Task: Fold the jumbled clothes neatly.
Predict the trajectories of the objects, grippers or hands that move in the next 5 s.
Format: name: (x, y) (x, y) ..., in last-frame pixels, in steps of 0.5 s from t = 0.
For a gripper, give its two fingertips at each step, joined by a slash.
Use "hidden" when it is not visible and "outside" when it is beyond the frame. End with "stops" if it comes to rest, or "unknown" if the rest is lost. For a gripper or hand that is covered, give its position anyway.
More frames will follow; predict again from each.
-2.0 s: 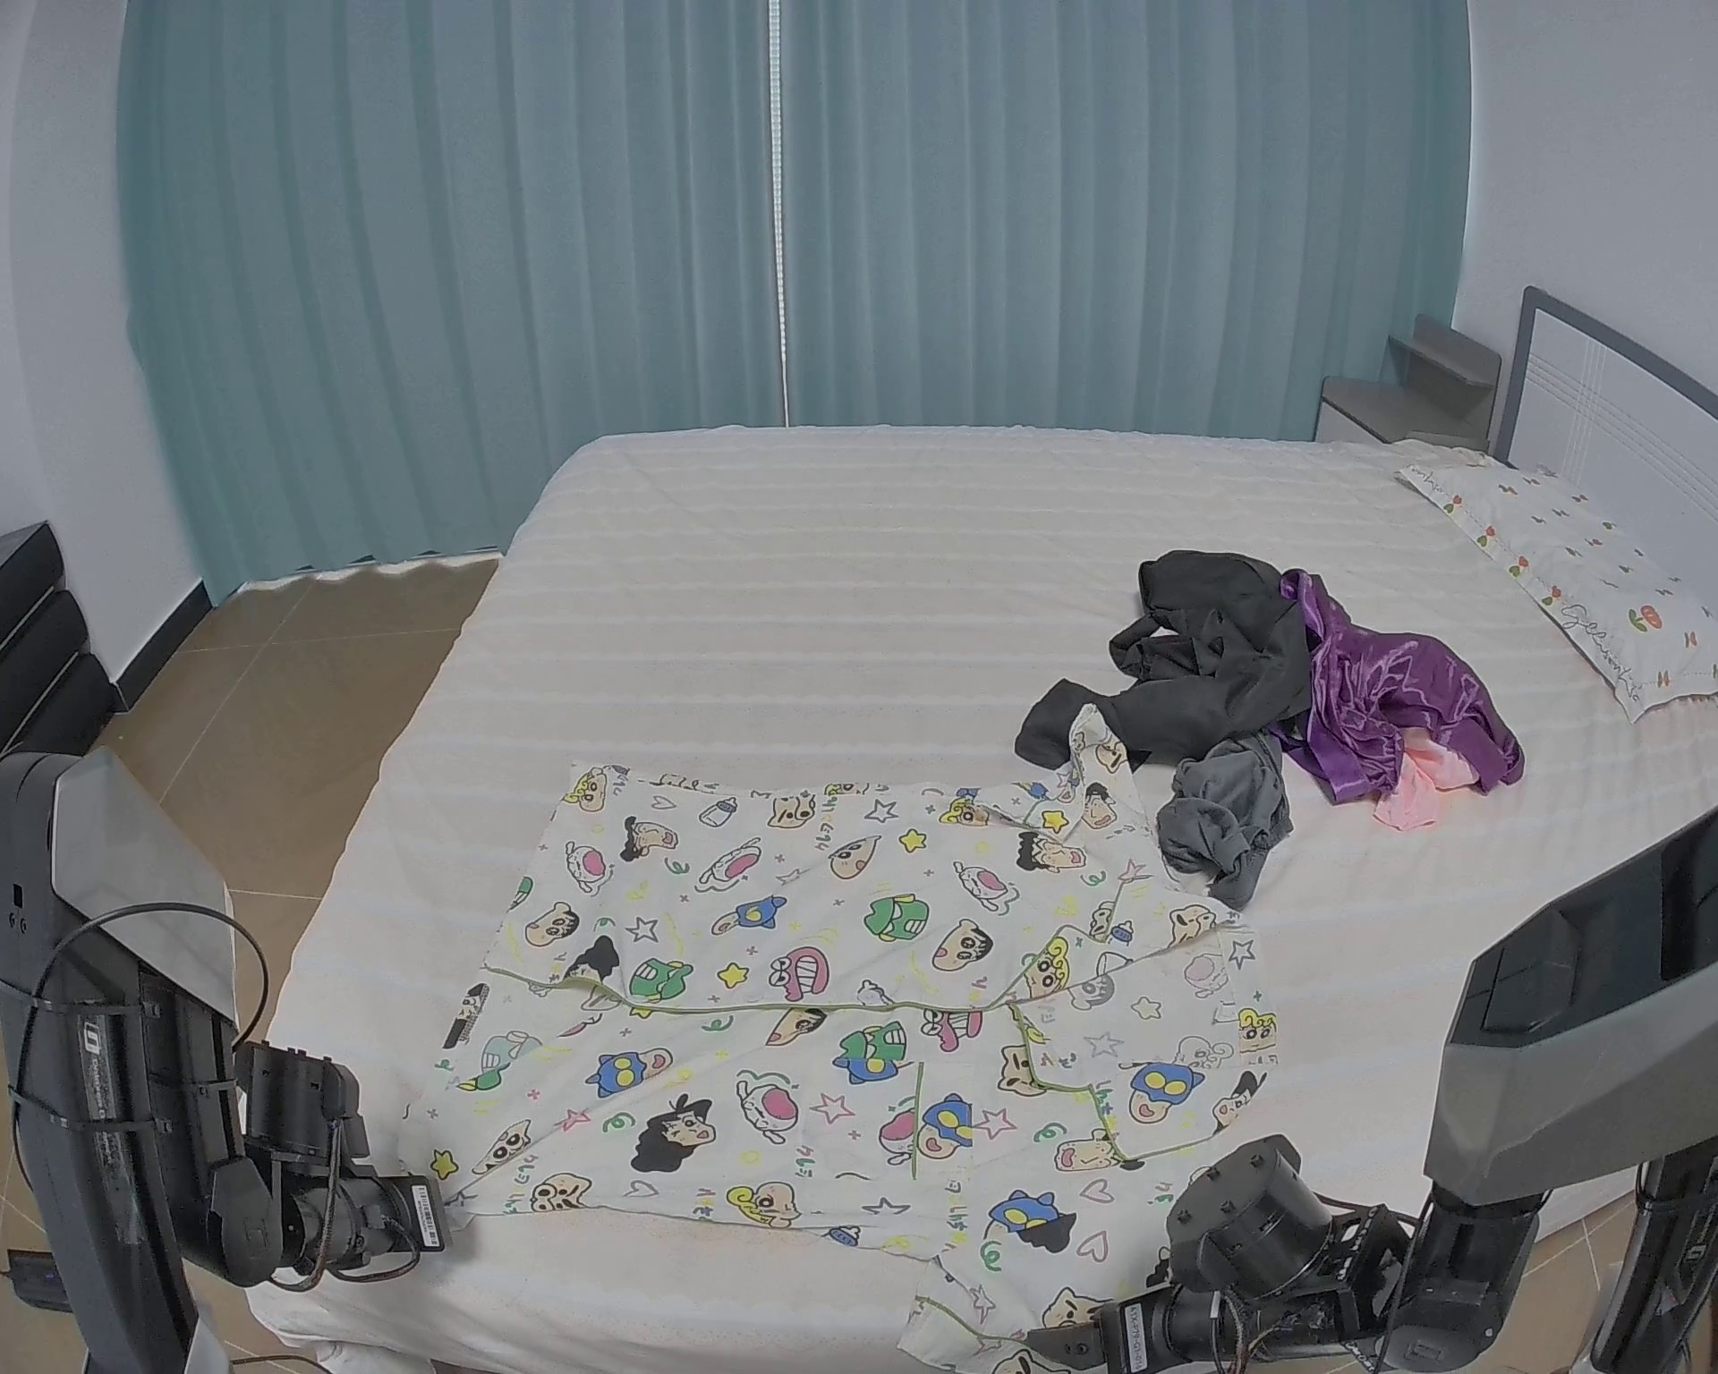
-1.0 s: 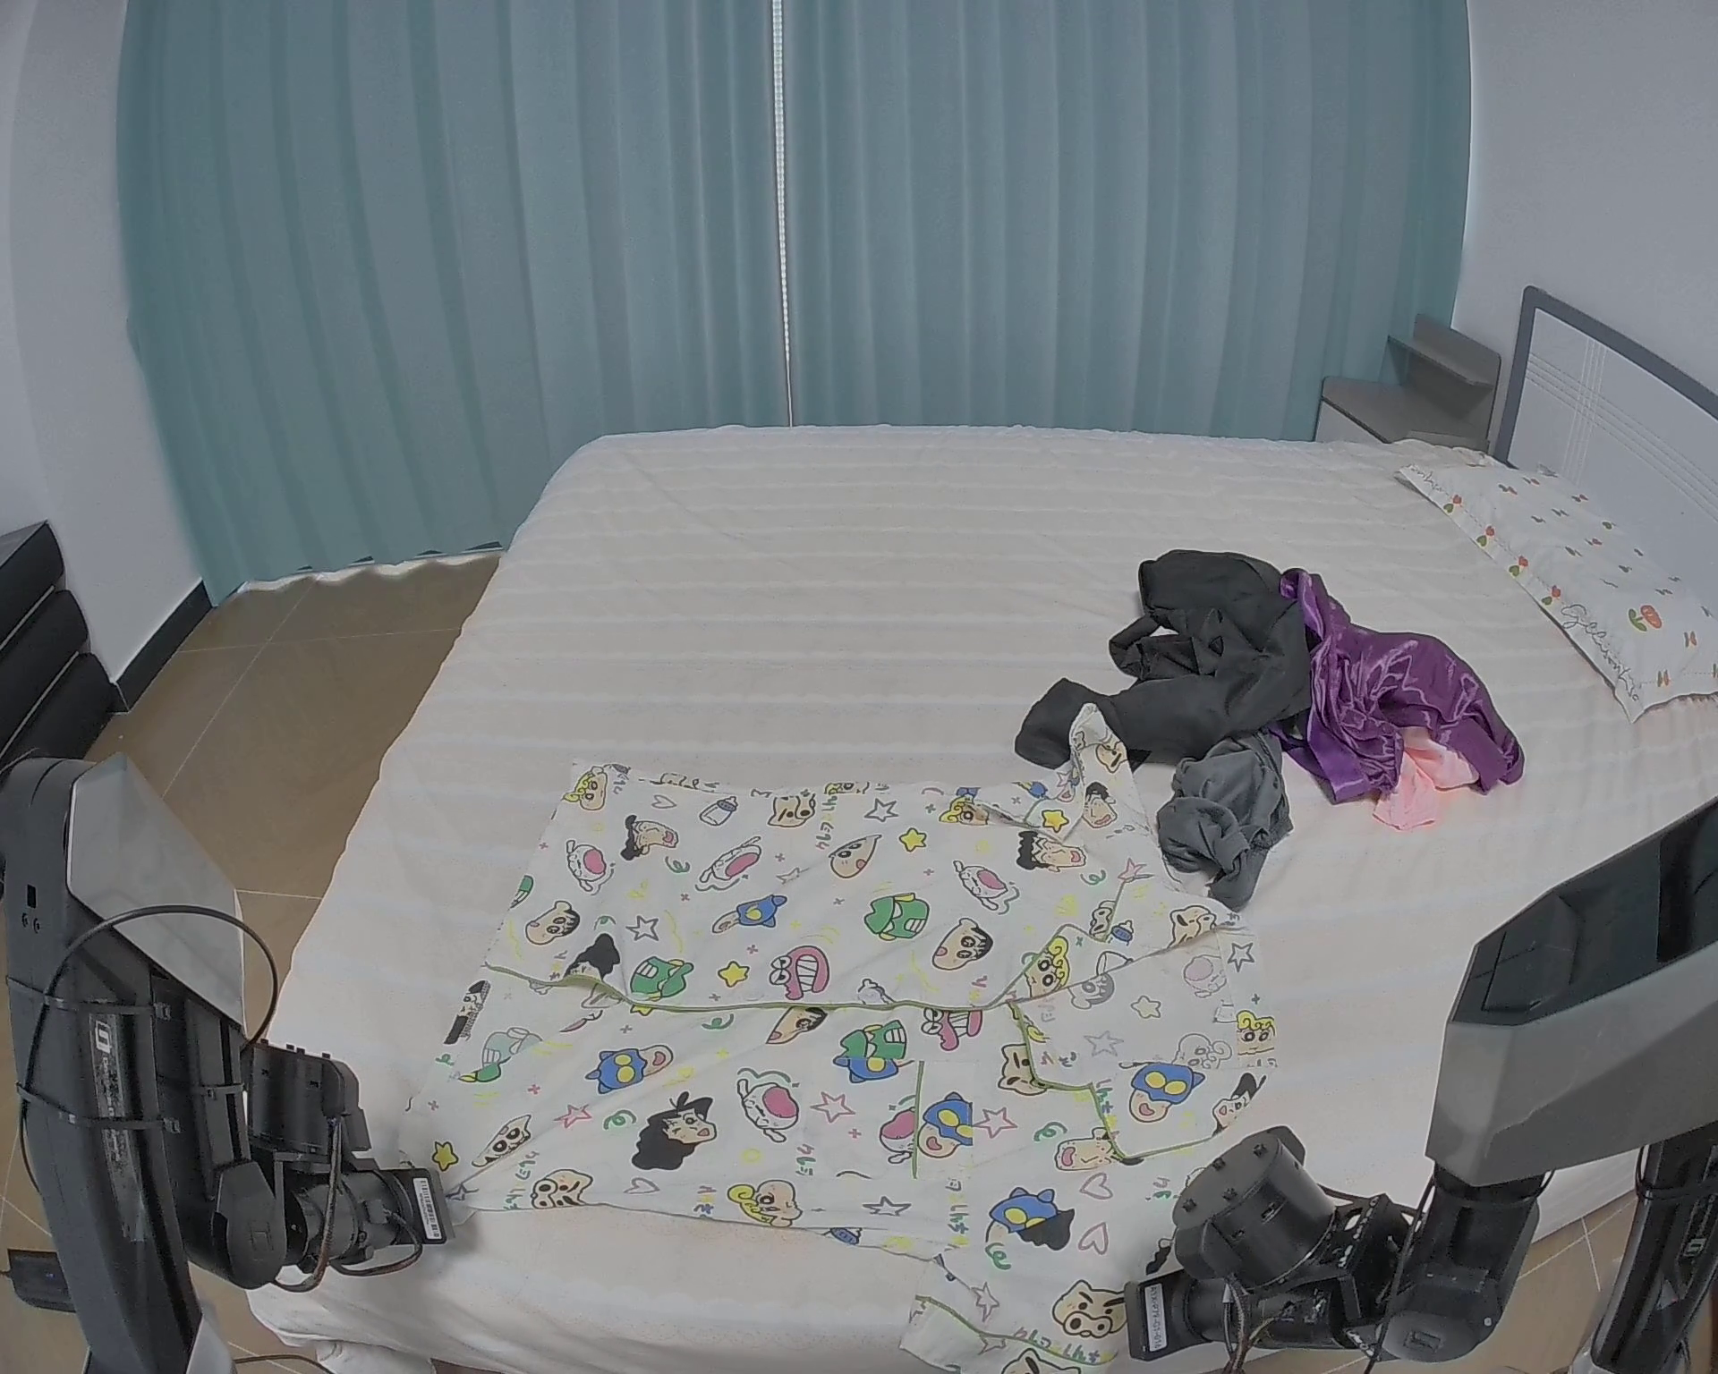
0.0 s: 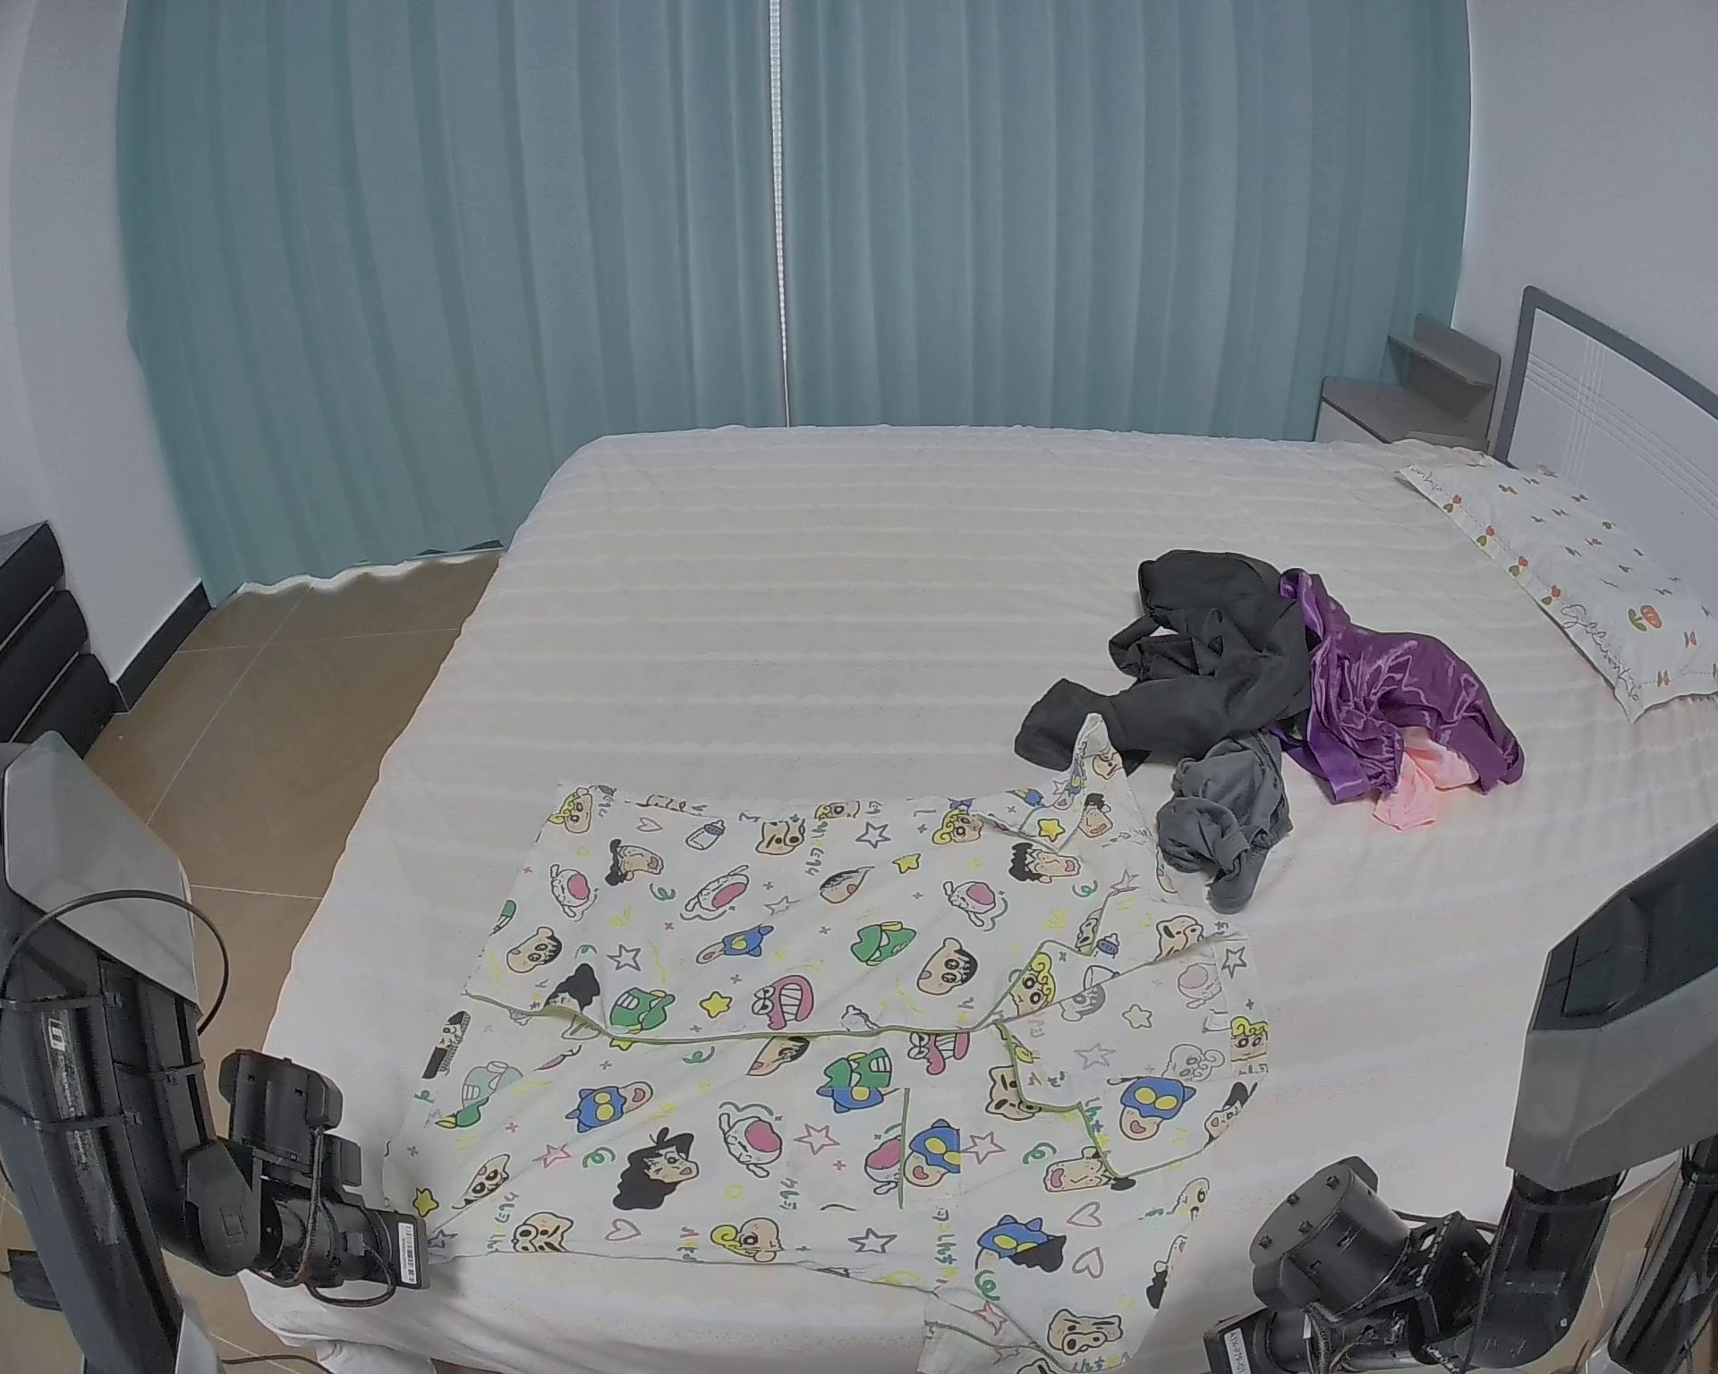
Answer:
white cartoon-print pajama shirt: (840, 1055) (840, 1052) (840, 1052) (840, 1054) (840, 1068) (838, 1093) (838, 1108) (838, 1108) (838, 1108) (837, 1115) (836, 1126)
robot's left gripper: (398, 1251)/(403, 1252) (359, 1233)/(464, 1243) (305, 1169)/(394, 1158) (324, 1135)/(383, 1089) (324, 1093)/(366, 1027) (334, 1101)/(373, 1035) (334, 1104)/(373, 1037) (335, 1107)/(375, 1040) (336, 1108)/(375, 1041) (334, 1101)/(369, 1029) (333, 1099)/(369, 1027)
robot's right gripper: (1221, 1325)/(1225, 1323) (1159, 1324)/(1275, 1271) (1166, 1073)/(1285, 1068) (1084, 816)/(1188, 881) (1026, 786)/(1119, 855) (1005, 848)/(1096, 910) (994, 834)/(1080, 895) (1016, 715)/(1081, 796) (1023, 716)/(1090, 796) (994, 794)/(1072, 867) (993, 817)/(1071, 887)

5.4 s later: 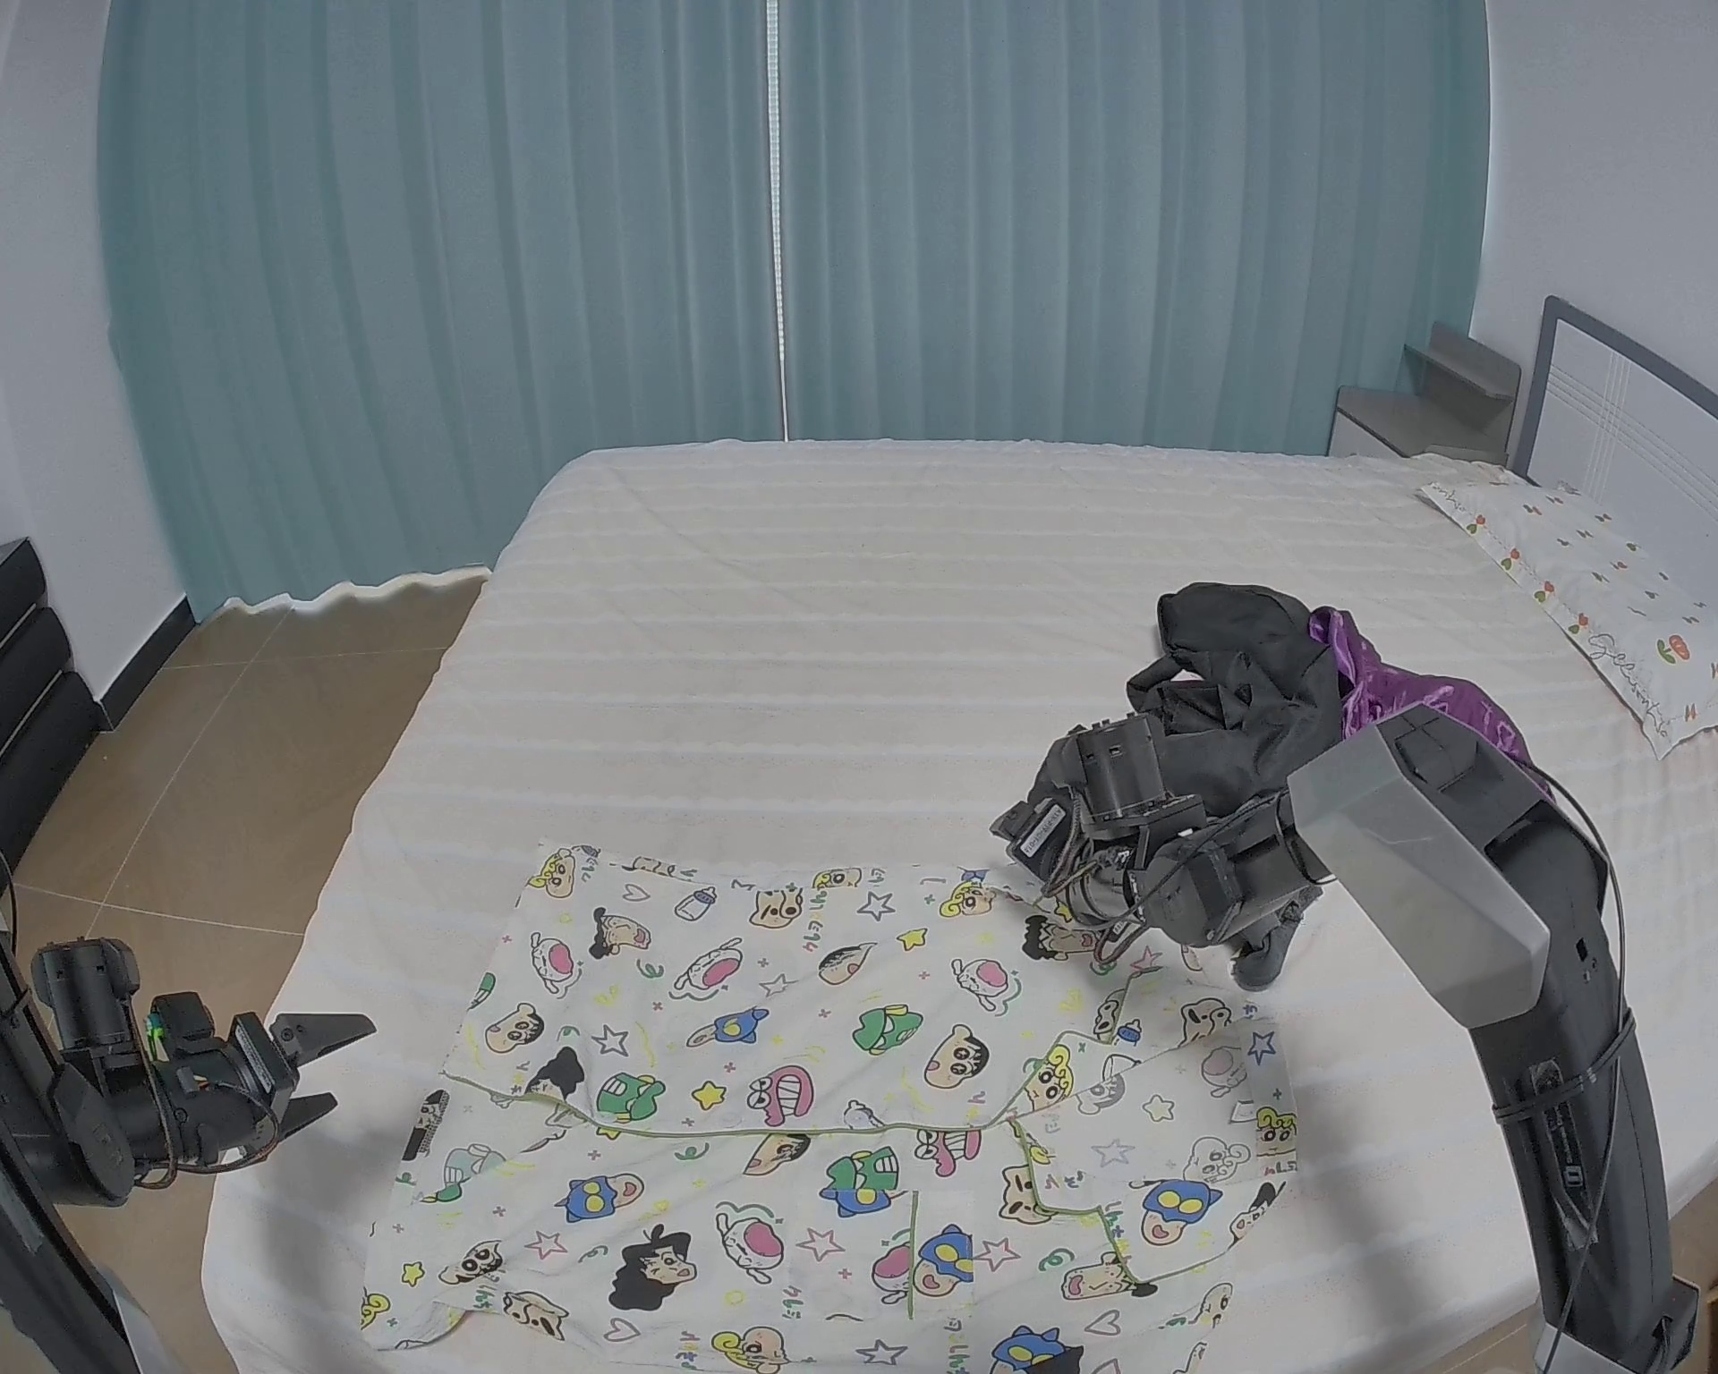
robot's left gripper: (333, 1098)/(368, 1026) (332, 1099)/(368, 1027) (333, 1099)/(369, 1027) (332, 1099)/(368, 1027) (333, 1100)/(369, 1028) (333, 1101)/(369, 1028) (333, 1100)/(369, 1028) (333, 1100)/(369, 1028) (333, 1102)/(369, 1030) (336, 1134)/(393, 1095) (370, 1177)/(455, 1180)
robot's right gripper: (1007, 826)/(1086, 899) (991, 865)/(1075, 937) (998, 762)/(1072, 839) (990, 710)/(1062, 784) (1042, 731)/(1119, 805) (993, 827)/(1080, 889) (973, 786)/(1051, 857) (955, 743)/(1023, 821) (1017, 720)/(1085, 802) (1048, 831)/(1135, 908) (1114, 898)/(1209, 973)

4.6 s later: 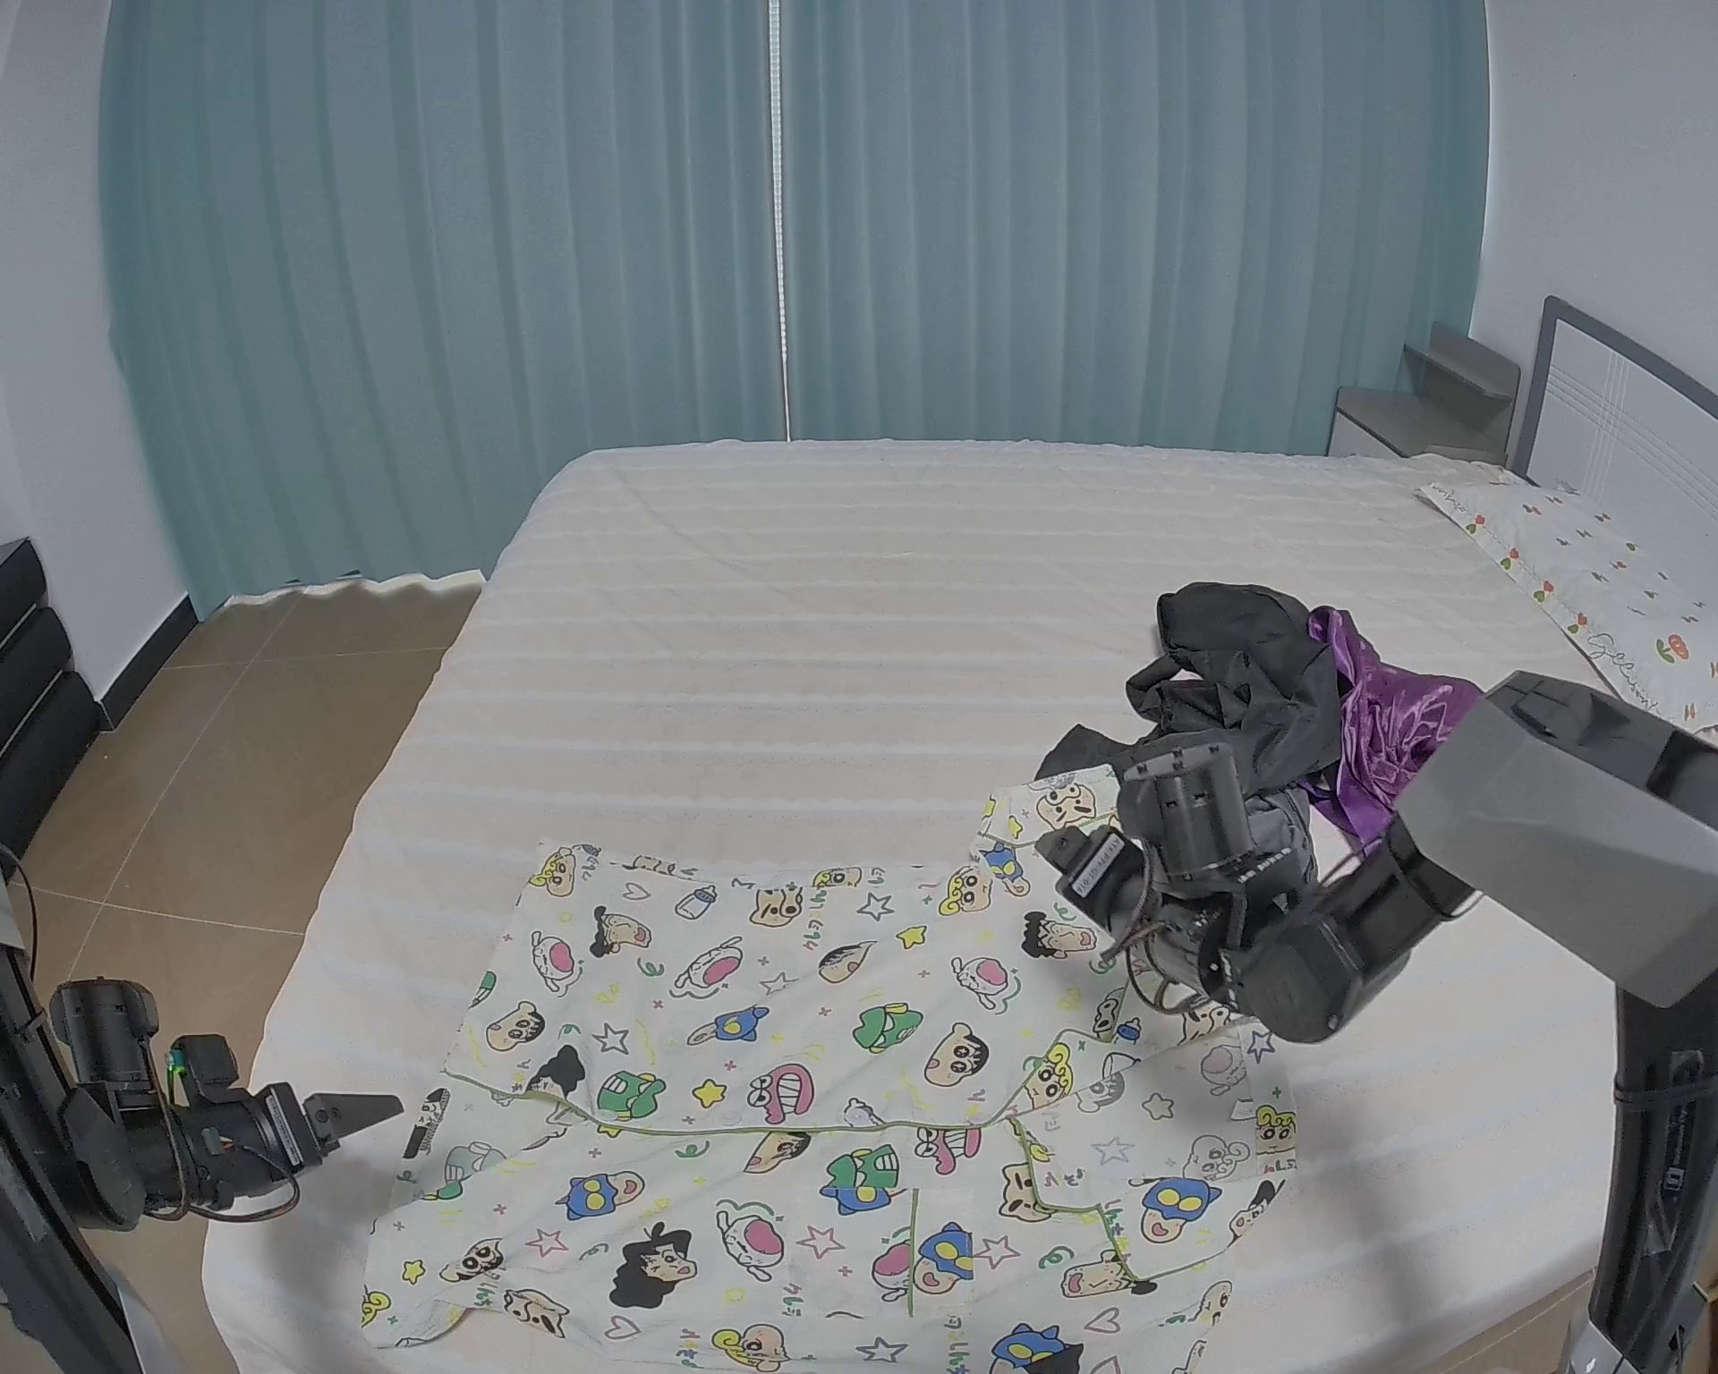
robot's left gripper: (338, 1145)/(400, 1113) (370, 1186)/(459, 1193) (367, 1220)/(454, 1221) (385, 1238)/(468, 1240) (414, 1234)/(495, 1244) (462, 1275)/(546, 1316) (478, 1331)/outside (482, 1367)/outside (441, 1330)/(521, 1371) (411, 1287)/(486, 1257) (425, 1297)/(522, 1268)
robot's right gripper: (1056, 851)/(1147, 927) (1126, 897)/(1220, 973) (1138, 902)/(1229, 977) (1133, 907)/(1225, 982) (1124, 918)/(1218, 992) (1116, 926)/(1211, 998) (1114, 927)/(1209, 999) (1115, 930)/(1210, 1002) (1112, 934)/(1208, 1004) stops

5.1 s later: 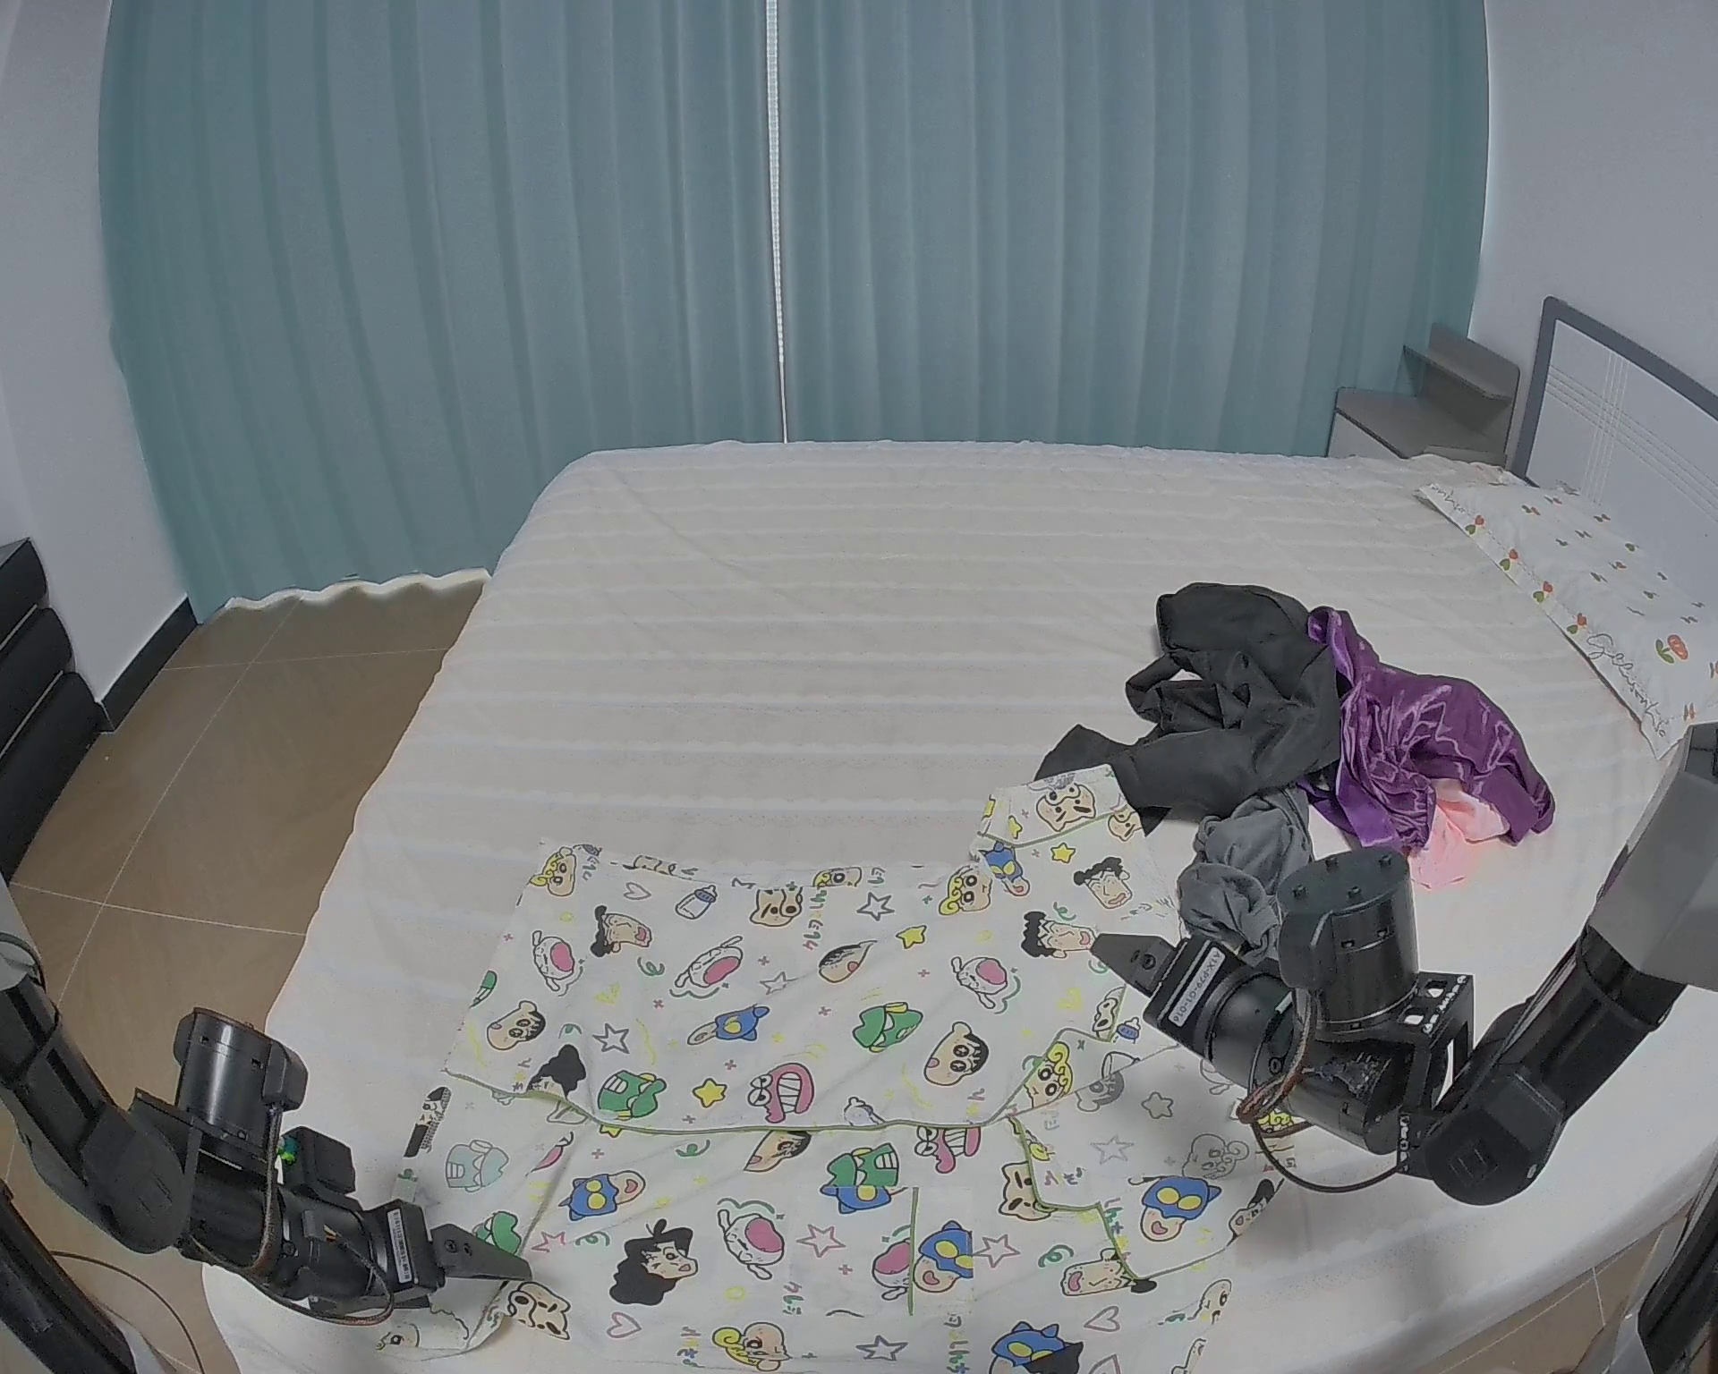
robot's left gripper: (427, 1303)/(526, 1276) (445, 1284)/(554, 1264) (455, 1291)/(565, 1267) (500, 1231)/(587, 1164) (439, 1116)/(508, 1032) (360, 1036)/(425, 961) (366, 1058)/(432, 1006) (392, 1089)/(456, 1046) (405, 1122)/(477, 1092) (401, 1078)/(455, 1034) (331, 1023)/(367, 957)

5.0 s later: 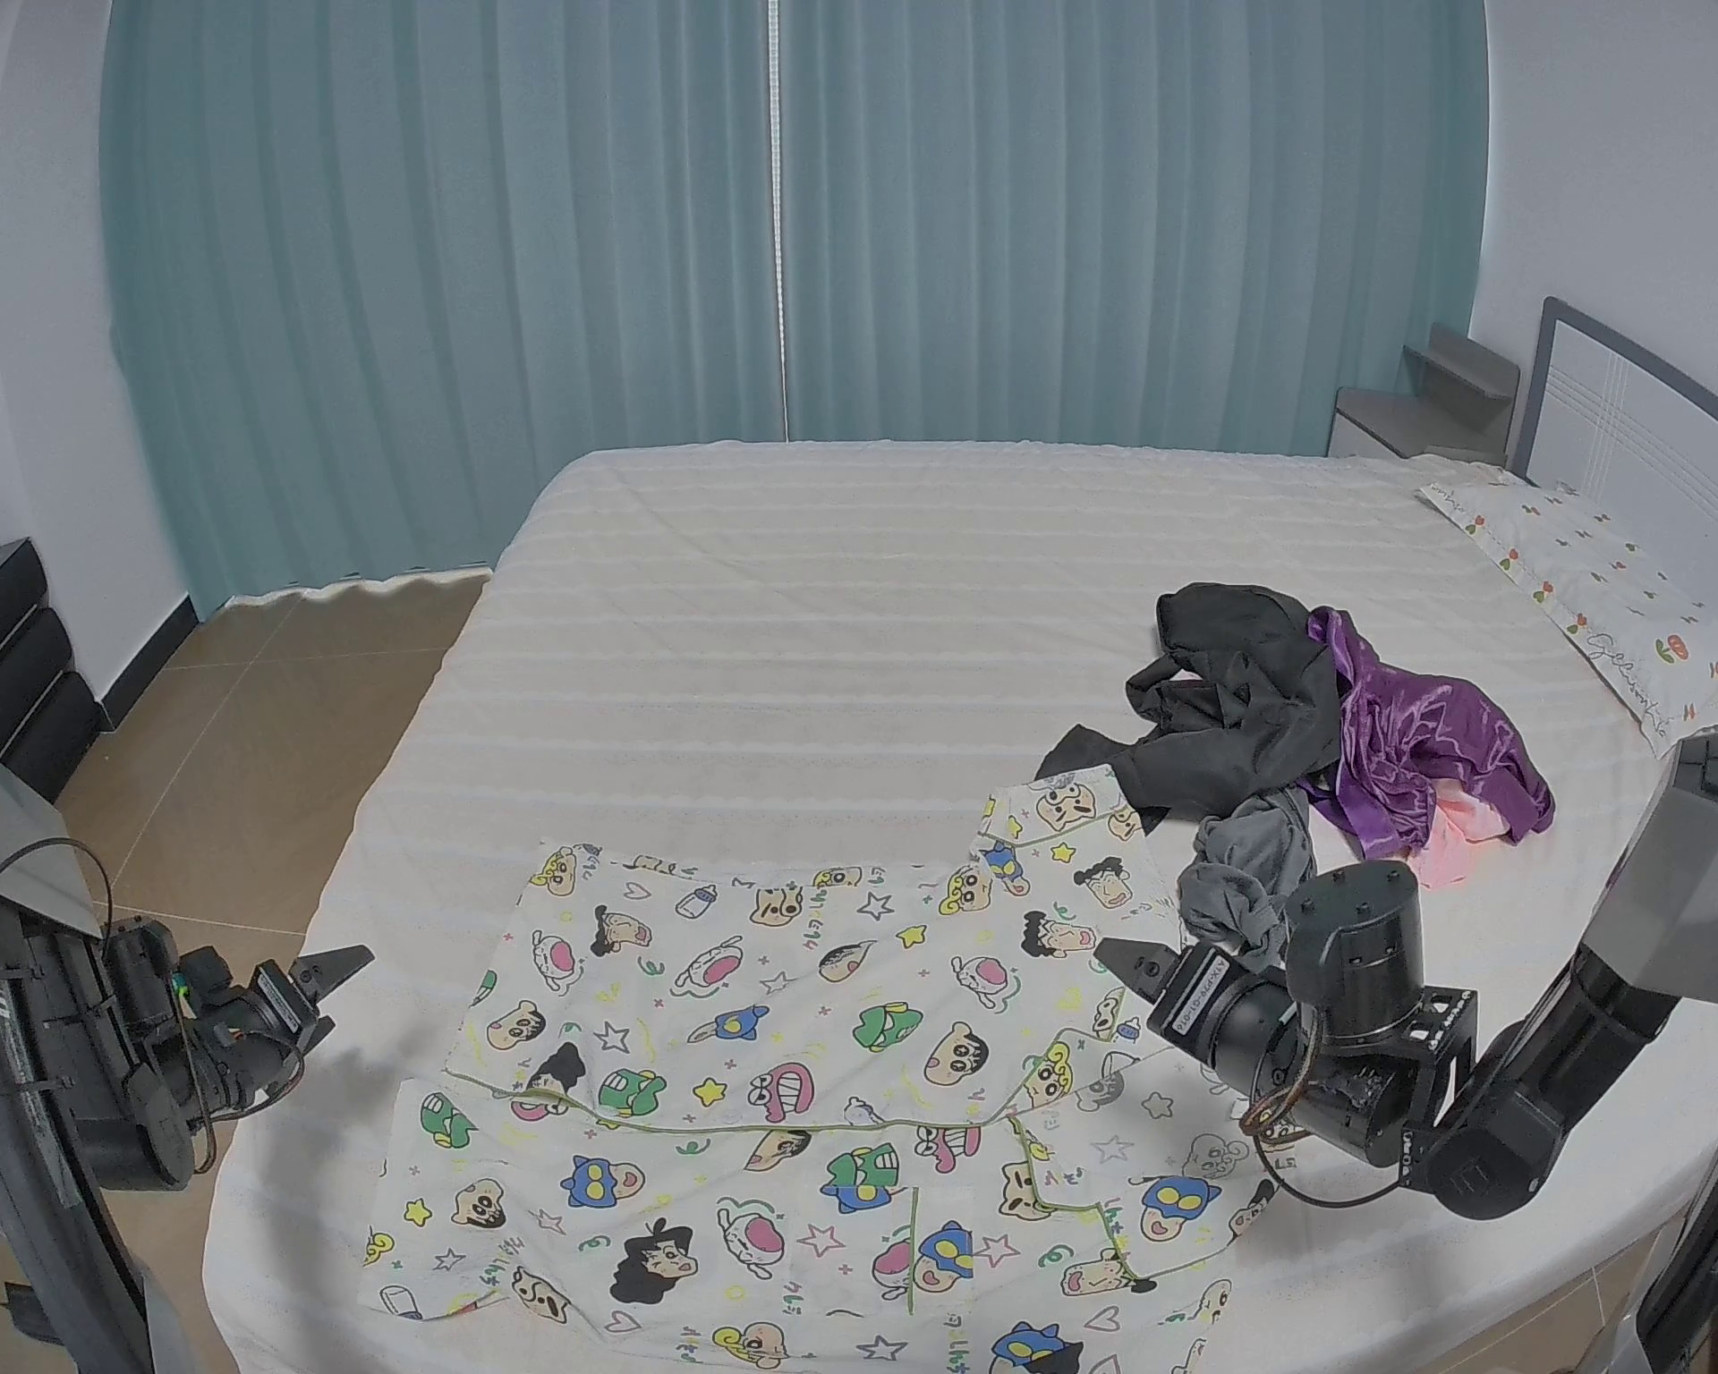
white cartoon-print pajama shirt: (832, 1127) (832, 1124) (838, 1044) (862, 1016) (887, 988) (902, 971) stops
robot's left gripper: (331, 1023)/(367, 957) (329, 1064)/(369, 1000) (336, 1090)/(387, 1041) (341, 1101)/(394, 1056) (345, 1108)/(399, 1064) (347, 1112)/(404, 1072) (349, 1115)/(405, 1075) (350, 1117)/(405, 1077) (350, 1117)/(406, 1077) (375, 1157)/(443, 1138) (433, 1142)/(510, 1128)
robot's right gripper: (1110, 952)/(1206, 1019) (1144, 1092)/(1244, 1136) (1122, 1204)/(1236, 1210) (1106, 1227)/(1226, 1206) (1106, 1233)/(1224, 1213) (1096, 1249)/(1211, 1209) (1093, 1280)/(1203, 1219) (1096, 1293)/(1199, 1231) (1145, 1254)/(1150, 1251) (1169, 1246)/(1174, 1244) (1177, 1242)/(1182, 1239)

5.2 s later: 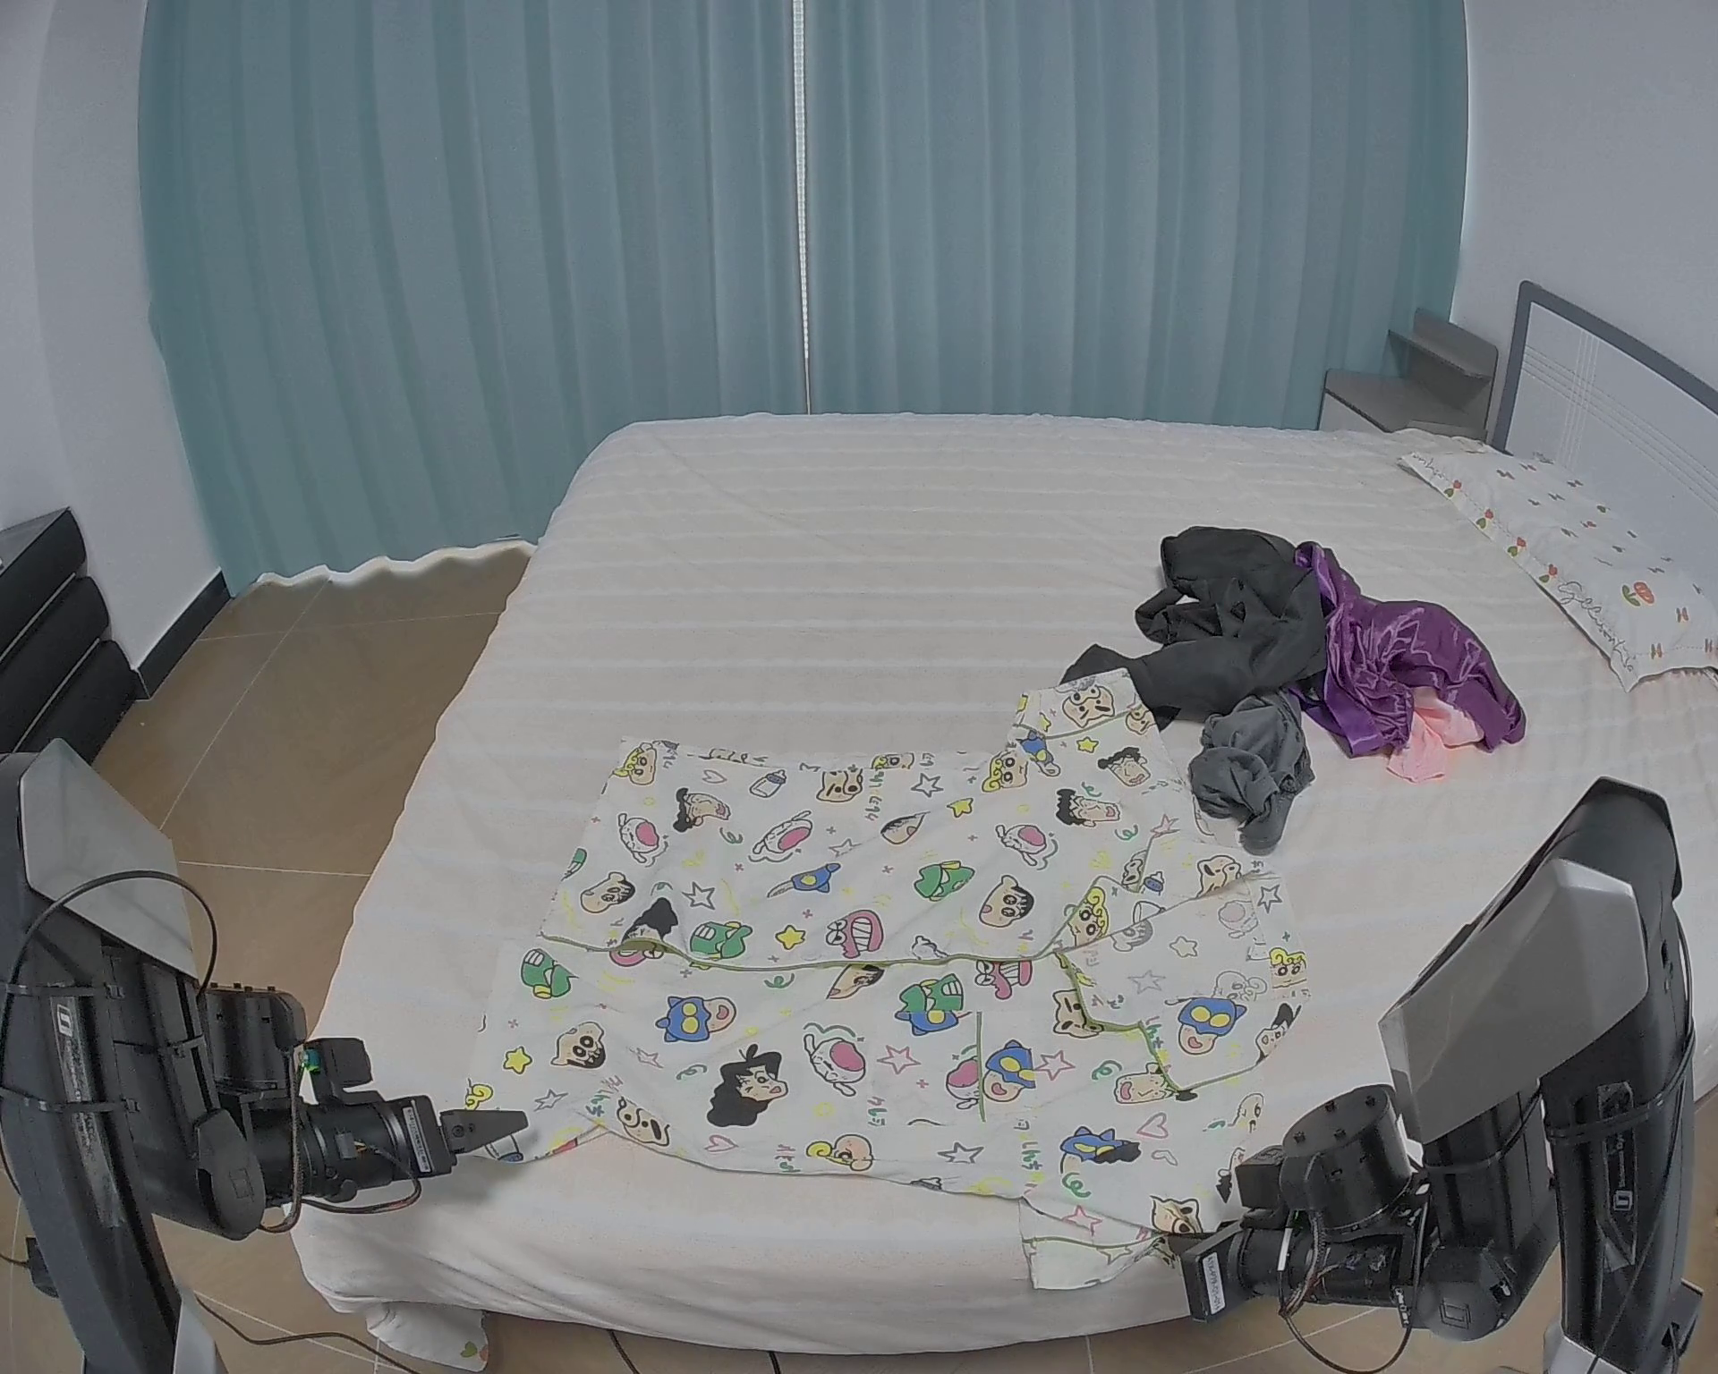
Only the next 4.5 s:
white cartoon-print pajama shirt: (907, 971) (907, 971) (908, 972) (909, 977) (907, 989) (907, 1000) (905, 1023) (905, 1056) (910, 1047) (916, 1028)
robot's left gripper: (445, 1130)/(524, 1117) (480, 1130)/(555, 1127) (499, 1124)/(503, 1124) (476, 1117)/(480, 1117) (475, 1174)/(478, 1174) (470, 1195)/(474, 1196) (458, 1225)/(462, 1226) (449, 1268)/(453, 1270) (432, 1207)/(435, 1207) (451, 1088)/(455, 1088)
robot's right gripper: (1178, 1237)/(1183, 1234) (1179, 1234)/(1184, 1231) (1189, 1245)/(1195, 1242) (1209, 1269)/(1214, 1266) (1218, 1299)/(1224, 1296) (1234, 1318)/(1239, 1314) (1249, 1333)/(1254, 1329) (1269, 1360)/(1273, 1356) (1264, 1323)/(1269, 1319) (1272, 1242)/(1277, 1238)

